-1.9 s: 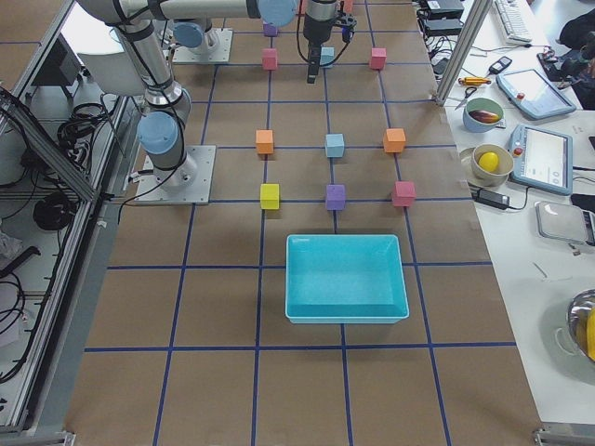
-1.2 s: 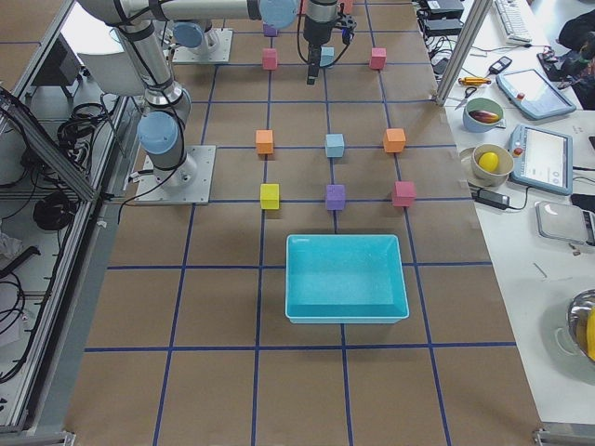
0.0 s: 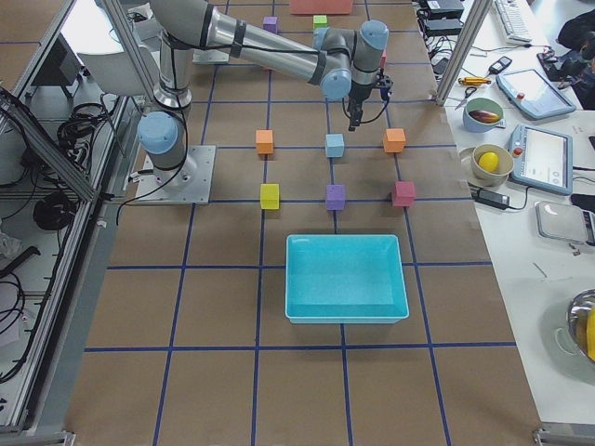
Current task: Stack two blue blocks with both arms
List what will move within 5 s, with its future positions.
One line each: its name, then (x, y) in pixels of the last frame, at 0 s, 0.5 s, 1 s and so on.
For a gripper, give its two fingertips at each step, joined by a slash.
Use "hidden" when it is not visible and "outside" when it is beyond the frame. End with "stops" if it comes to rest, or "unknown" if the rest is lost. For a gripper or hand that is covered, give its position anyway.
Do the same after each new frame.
light blue block: (335, 145) (335, 145) (335, 145) (341, 129) (349, 105) (349, 97) stops
left gripper: (352, 130)/(351, 117) (346, 139)/(345, 127) (340, 149)/(339, 136) (344, 135)/(343, 123) (353, 110)/(352, 100) (353, 101)/(352, 91) (348, 98)/(348, 89) (350, 98)/(349, 88) (355, 100)/(354, 89) (360, 101)/(359, 89) (352, 95)/(351, 83)

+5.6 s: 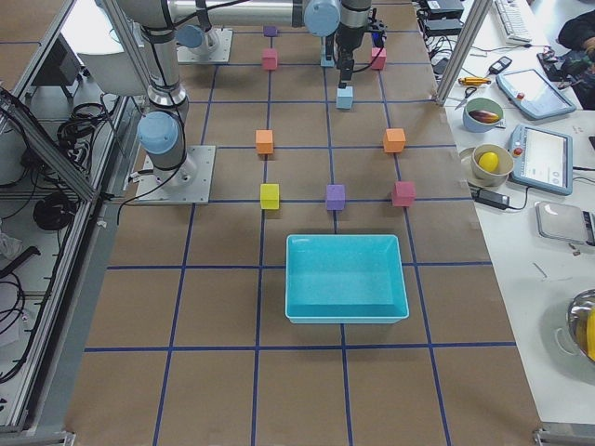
light blue block: (327, 57) (335, 64) (344, 71) (349, 79) (348, 83) stops
left gripper: (342, 88)/(342, 76) (339, 89)/(339, 77) (336, 89)/(336, 77) (334, 88)/(334, 77) (331, 86)/(331, 75) (327, 83)/(327, 72) (322, 80)/(322, 69) stops
right gripper: (328, 59)/(328, 51) (337, 66)/(337, 58) (346, 73)/(345, 65) (351, 81)/(351, 72) (351, 86)/(350, 77) (350, 88)/(349, 78) (349, 91)/(348, 79) (351, 61)/(350, 50) (352, 44)/(351, 33) outside outside

